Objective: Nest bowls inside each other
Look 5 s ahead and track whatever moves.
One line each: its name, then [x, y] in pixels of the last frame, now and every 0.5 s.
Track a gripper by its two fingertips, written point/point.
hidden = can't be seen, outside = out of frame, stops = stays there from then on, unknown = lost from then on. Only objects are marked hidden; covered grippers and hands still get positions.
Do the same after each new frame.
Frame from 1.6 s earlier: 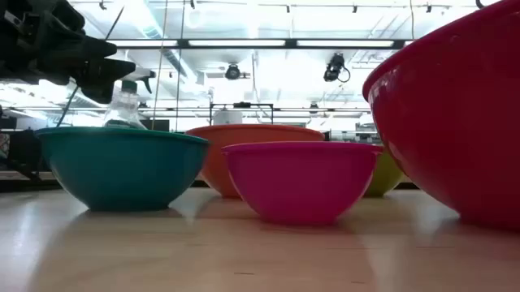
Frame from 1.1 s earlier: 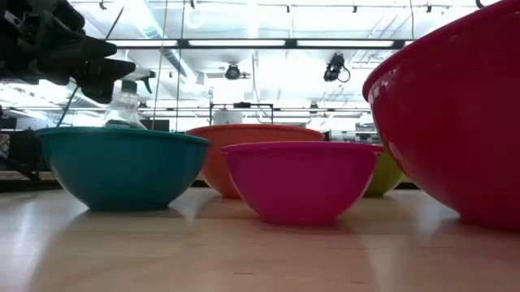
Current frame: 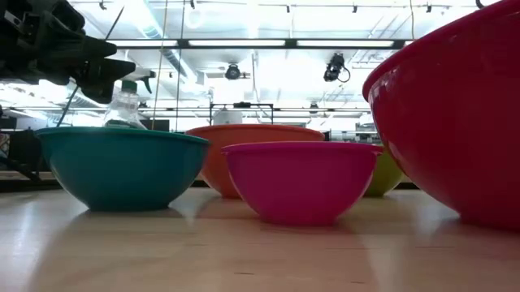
large red bowl: [461, 116] [461, 116] [461, 116] [461, 116] [461, 116] [461, 116] [461, 116] [461, 116] [461, 116] [458, 116] [446, 116]
robot's left gripper: [133, 68]/[115, 52] [133, 68]/[115, 52] [133, 68]/[115, 52] [133, 65]/[115, 49] [134, 45]/[116, 26] [133, 29]/[116, 5] [156, 45]/[146, 24] [169, 54]/[162, 37] [170, 55]/[163, 39] [173, 62]/[171, 50] [176, 66]/[176, 56]
robot's right gripper: [403, 62]/[401, 72] [403, 62]/[401, 72] [403, 62]/[401, 72] [403, 62]/[401, 72] [404, 53]/[402, 64] [406, 21]/[402, 35] [343, 23]/[342, 33] [297, 51]/[296, 56] [295, 99]/[287, 97] [306, 143]/[286, 131] [295, 147]/[286, 140]

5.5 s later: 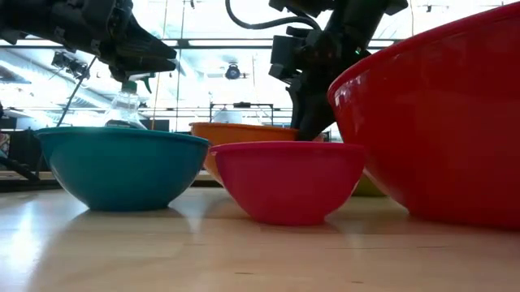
orange bowl: [256, 157] [259, 114] [317, 55] [418, 67] [447, 91] hidden hidden hidden hidden hidden hidden
lime green bowl: [368, 169] [368, 169] [368, 169] [368, 169] [368, 169] [368, 169] [368, 169] [368, 169] [368, 169] [359, 146] [350, 123]
robot's left gripper: [176, 66]/[176, 55] [176, 66]/[176, 55] [176, 66]/[176, 55] [179, 51]/[180, 36] [182, 33]/[180, 15] [182, 30]/[178, 11] [181, 34]/[177, 17] [181, 36]/[177, 18] [181, 40]/[177, 23] [179, 47]/[175, 30] [179, 45]/[175, 29]
robot's right gripper: [294, 144]/[292, 142] [279, 106]/[277, 103] [358, 40]/[354, 37] outside outside outside [432, 61]/[422, 58] [431, 114]/[432, 111] [389, 140]/[396, 140] [393, 169]/[399, 168] [387, 165]/[388, 166]

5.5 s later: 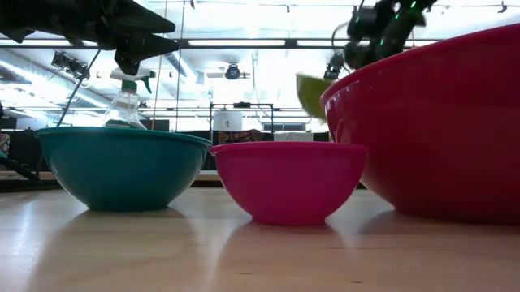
lime green bowl: [340, 101] [405, 31] hidden hidden hidden hidden hidden hidden hidden hidden hidden
teal bowl: [123, 166] [123, 166] [123, 166] [123, 166] [123, 166] [123, 166] [123, 166] [123, 166] [122, 167] [138, 155] [247, 79]
robot's left gripper: [179, 46]/[175, 29] [179, 45]/[175, 29] [179, 45]/[175, 29] [179, 45]/[175, 29] [178, 42]/[172, 23] [180, 21]/[171, 1] [147, 61]/[133, 44] [125, 123]/[125, 116] [119, 175]/[120, 173] [144, 165]/[144, 164] [247, 66]/[248, 66]
robot's right gripper: [358, 100]/[359, 101] [399, 50]/[399, 53] [434, 104]/[432, 105] [439, 110]/[433, 113] [451, 87]/[447, 95] [288, 19]/[282, 39] [200, 35]/[197, 47] [250, 42]/[247, 47] outside outside [406, 28]/[404, 33]

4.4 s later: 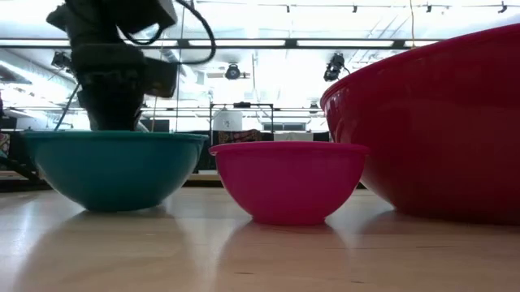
teal bowl: [115, 168] [227, 98] [333, 28] [439, 45] hidden hidden hidden hidden hidden hidden hidden
small pink bowl: [289, 180] [289, 180] [289, 180] [289, 180] [289, 180] [289, 180] [289, 180] [289, 180] [289, 180] [280, 180] [271, 180]
robot's left gripper: [131, 170]/[131, 170] [231, 90]/[231, 90] [316, 37]/[316, 37] [413, 63]/[413, 63] [431, 123]/[431, 123] [434, 120]/[441, 119] [419, 113]/[431, 114] [388, 88]/[396, 92] [329, 68]/[331, 70] [258, 140]/[258, 141] [248, 183]/[251, 183]
robot's right gripper: outside [399, 22]/[397, 26] [426, 44]/[426, 51] [428, 28]/[429, 36] [430, 27]/[430, 35] [430, 27]/[430, 35] [429, 26]/[430, 35] [429, 27]/[430, 35] [429, 26]/[429, 34] [427, 25]/[427, 33] [424, 25]/[424, 33]

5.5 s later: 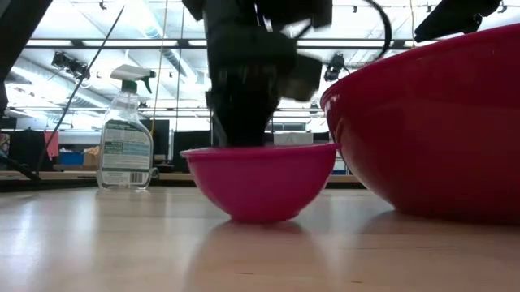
small pink bowl: [262, 180] [291, 16] [452, 22] hidden hidden hidden hidden hidden hidden hidden hidden
robot's left gripper: [249, 191]/[250, 191] [290, 42]/[290, 42] [429, 37]/[429, 36] [428, 121]/[428, 121] [427, 120]/[438, 118] [399, 87]/[408, 91] [376, 44]/[378, 46] [230, 41]/[229, 41] [157, 57]/[156, 57] [140, 40]/[139, 39] [119, 47]/[118, 46]
robot's right gripper: [424, 25]/[424, 33] [424, 24]/[424, 32] [415, 12]/[415, 21] [413, 8]/[413, 17] [413, 7]/[413, 16] [413, 7]/[413, 16] [414, 5]/[414, 15] [422, 6]/[422, 15] [439, 28]/[437, 39] [448, 14]/[439, 29] outside

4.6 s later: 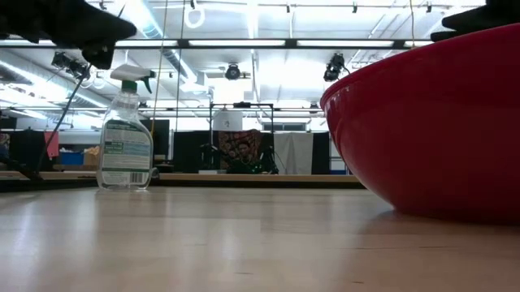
robot's left gripper: [135, 32]/[134, 30] [118, 42]/[117, 41] [110, 48]/[108, 46] [109, 56]/[108, 54] stops
robot's right gripper: [452, 13]/[440, 29] outside outside/[443, 11] [428, 38]/[427, 46] [430, 31]/[428, 40] stops

